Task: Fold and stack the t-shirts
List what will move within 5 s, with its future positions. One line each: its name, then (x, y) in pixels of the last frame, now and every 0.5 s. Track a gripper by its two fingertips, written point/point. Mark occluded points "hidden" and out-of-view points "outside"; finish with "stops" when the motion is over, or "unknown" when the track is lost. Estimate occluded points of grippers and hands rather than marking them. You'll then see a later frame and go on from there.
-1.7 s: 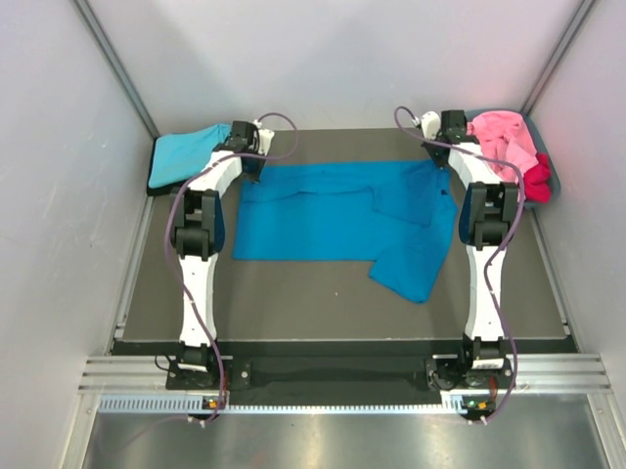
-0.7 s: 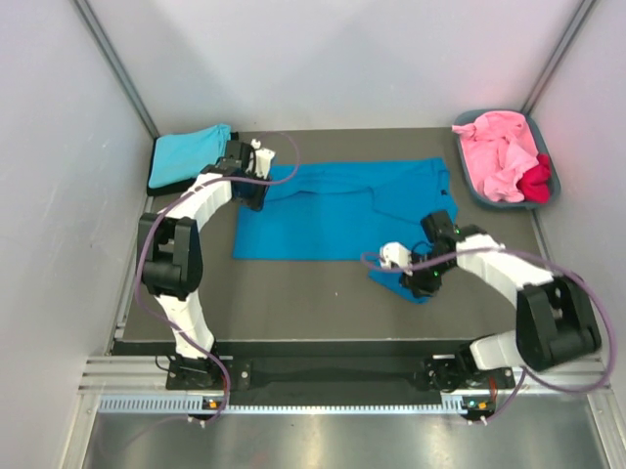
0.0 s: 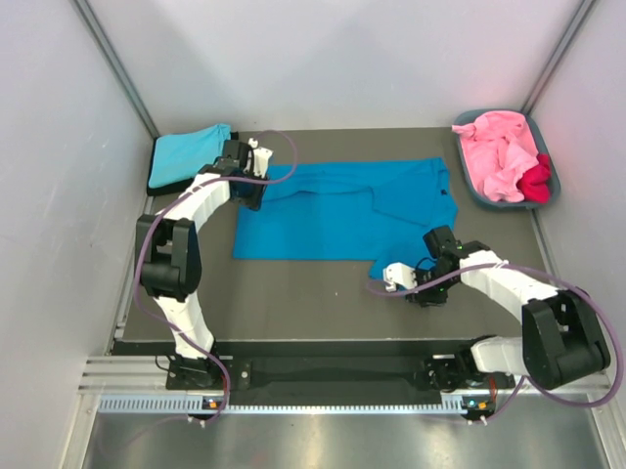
blue t-shirt: (354, 217) (354, 217) (354, 217) (354, 217) (353, 216) (350, 210) (348, 201) (348, 196) (348, 191) stops
robot's left gripper: (250, 204)/(259, 208) (205, 235)/(216, 236) (223, 250)/(232, 250) (230, 255)/(237, 254) (238, 256)/(238, 256) (233, 240)/(233, 240) (236, 212)/(236, 212) (239, 199)/(239, 199) (243, 192)/(243, 192) (242, 186)/(242, 186) (236, 180)/(245, 182)
robot's right gripper: (422, 304)/(422, 298) (422, 296)/(422, 296) (421, 295)/(421, 295) (420, 295)/(420, 295) (419, 294)/(419, 294) (430, 247)/(430, 247) (437, 197)/(437, 197) (433, 160)/(433, 160) (429, 150)/(429, 150) (430, 140)/(430, 140) (429, 146)/(436, 140)

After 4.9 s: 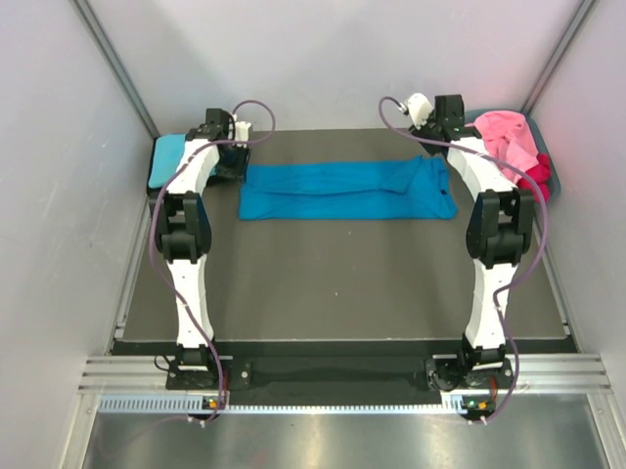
blue t-shirt: (349, 191) (349, 191) (349, 191) (349, 191) (349, 191) (349, 191) (349, 191) (349, 191) (349, 191) (346, 202) (335, 219)
robot's left gripper: (235, 181)/(245, 183) (262, 197)/(264, 198) (264, 202)/(267, 203) (264, 203)/(267, 204) (263, 203)/(267, 204) (262, 204)/(268, 206) (248, 200)/(257, 212) (245, 215)/(251, 227) (248, 217)/(249, 218) (247, 251)/(247, 251) (250, 286)/(250, 286)
robot's right gripper: (430, 145)/(437, 139) (407, 185)/(411, 180) (403, 197)/(407, 191) (403, 191)/(406, 187) (402, 188)/(402, 188) (384, 155)/(388, 150) (394, 151)/(399, 145) (395, 162)/(400, 155) (396, 164)/(402, 157) (427, 168)/(434, 164) (422, 185)/(429, 182)

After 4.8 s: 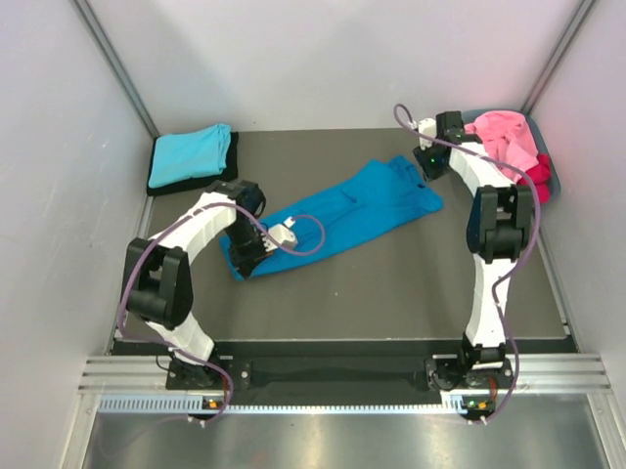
blue t-shirt: (335, 218) (335, 220) (337, 223) (341, 229) (341, 231) (340, 232) (340, 232) (340, 232) (339, 232) (338, 231) (341, 227)
robot's left gripper: (247, 280)/(247, 280) (258, 289)/(258, 289) (278, 288)/(278, 288) (304, 312)/(304, 312) (308, 306)/(308, 306) (307, 306)/(307, 306) (308, 305)/(308, 305) (308, 306)/(308, 306) (323, 304)/(323, 304) (348, 294)/(348, 294) (365, 305)/(365, 305)
robot's right gripper: (427, 179)/(434, 176) (420, 183)/(422, 182) (410, 171)/(410, 171) (389, 159)/(395, 155) (409, 168)/(416, 163) (408, 172)/(415, 167) (406, 175)/(413, 171) (404, 177)/(408, 174) (396, 167)/(396, 167) (369, 151)/(369, 151) (363, 130)/(363, 130)

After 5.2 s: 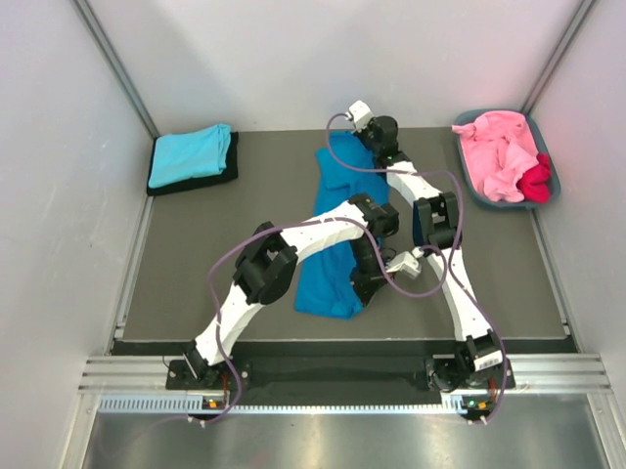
blue t-shirt: (342, 225) (347, 226) (347, 226) (347, 226) (347, 226) (347, 226) (347, 225) (349, 217) (351, 198) (352, 190) (352, 189)
robot's left gripper: (367, 308)/(367, 309) (380, 266)/(381, 275) (291, 210)/(298, 206) (287, 264)/(295, 257) (291, 296)/(299, 289) (294, 306)/(302, 300) (299, 305)/(302, 303) (304, 274)/(304, 274) (311, 227)/(311, 227) (317, 193)/(317, 193) (320, 189)/(321, 189)
robot's right gripper: (365, 128)/(365, 128) (373, 118)/(391, 109) (386, 160)/(406, 159) (382, 289)/(396, 297) (372, 316)/(385, 323) (370, 312)/(379, 318) (366, 312)/(370, 314) (376, 294)/(376, 294) (381, 243)/(381, 243) (382, 209)/(382, 209) (381, 199)/(381, 199)

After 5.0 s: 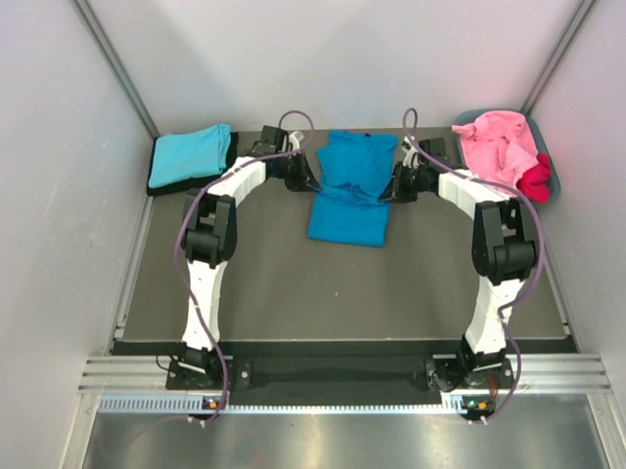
robot's left gripper: (320, 189)/(321, 189) (293, 185)/(306, 180) (295, 238)/(305, 229) (308, 241)/(318, 232) (320, 238)/(320, 238) (317, 224)/(317, 224) (317, 225)/(317, 225) (321, 190)/(321, 190) (320, 166)/(320, 166) (309, 146)/(332, 148) (277, 186)/(294, 177)
robot's right gripper: (381, 199)/(381, 199) (388, 203)/(399, 206) (379, 243)/(389, 251) (373, 239)/(382, 247) (377, 242)/(377, 242) (382, 215)/(382, 215) (384, 217)/(384, 217) (376, 174)/(376, 174) (372, 150)/(372, 150) (376, 149)/(386, 152) (387, 165)/(398, 168)

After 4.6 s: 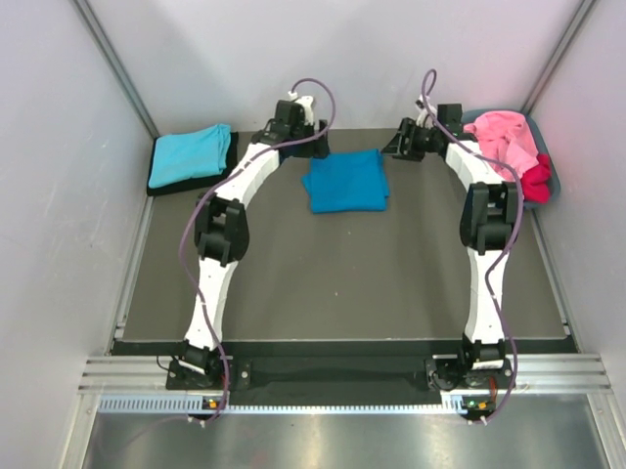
blue t-shirt: (347, 182) (347, 182) (349, 182) (351, 182) (351, 182) (305, 173) (254, 158) (226, 144) (212, 141) (202, 138) (198, 138)
robot's left gripper: (304, 152)/(327, 153) (284, 189)/(300, 180) (303, 185)/(315, 174) (324, 188)/(333, 181) (330, 187)/(331, 186) (312, 183)/(312, 183) (236, 148)/(237, 148) (213, 129)/(214, 129) (192, 132)/(193, 132) (170, 130)/(171, 130) (155, 127)/(156, 127)
robot's right gripper: (382, 153)/(392, 157) (385, 165)/(398, 169) (375, 172)/(389, 177) (374, 177)/(388, 182) (374, 181)/(387, 186) (412, 161)/(426, 167) (413, 162)/(427, 166) (411, 165)/(424, 169) (410, 170)/(423, 175) (410, 172)/(423, 177) (403, 173)/(416, 177)

